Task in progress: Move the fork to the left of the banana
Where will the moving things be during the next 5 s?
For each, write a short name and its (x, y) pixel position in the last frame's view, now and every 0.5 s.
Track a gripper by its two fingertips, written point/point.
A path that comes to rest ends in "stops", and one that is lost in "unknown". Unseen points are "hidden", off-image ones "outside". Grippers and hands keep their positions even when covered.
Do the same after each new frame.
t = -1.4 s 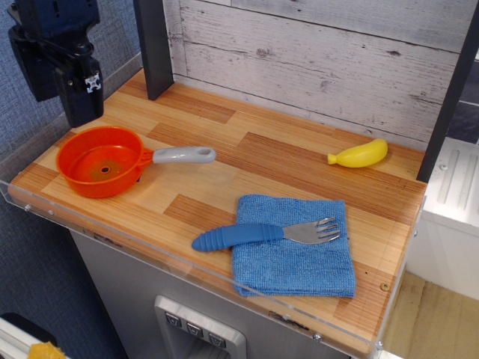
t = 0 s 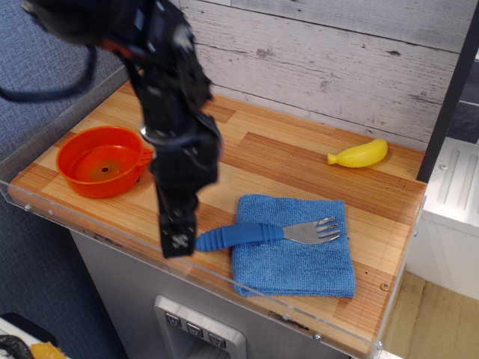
blue-handled fork: (266, 234) (266, 234) (266, 234) (266, 234) (263, 235) (249, 224) (218, 174) (196, 125) (206, 114) (221, 118) (230, 123)
black robot gripper: (179, 254)/(178, 220) (194, 258)/(192, 225) (208, 264)/(205, 233) (209, 260)/(206, 237) (205, 256)/(204, 239) (190, 242)/(188, 225) (154, 186)/(153, 171) (137, 130)/(138, 116) (154, 115)/(156, 102) (175, 118)/(178, 106) (182, 117)/(185, 104)

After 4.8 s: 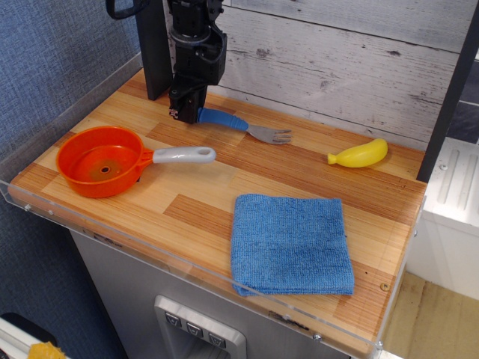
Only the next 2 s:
black robot gripper: (187, 123)/(191, 111) (175, 108)/(177, 95) (162, 94)/(163, 79) (150, 80)/(149, 63) (182, 89)/(164, 66)

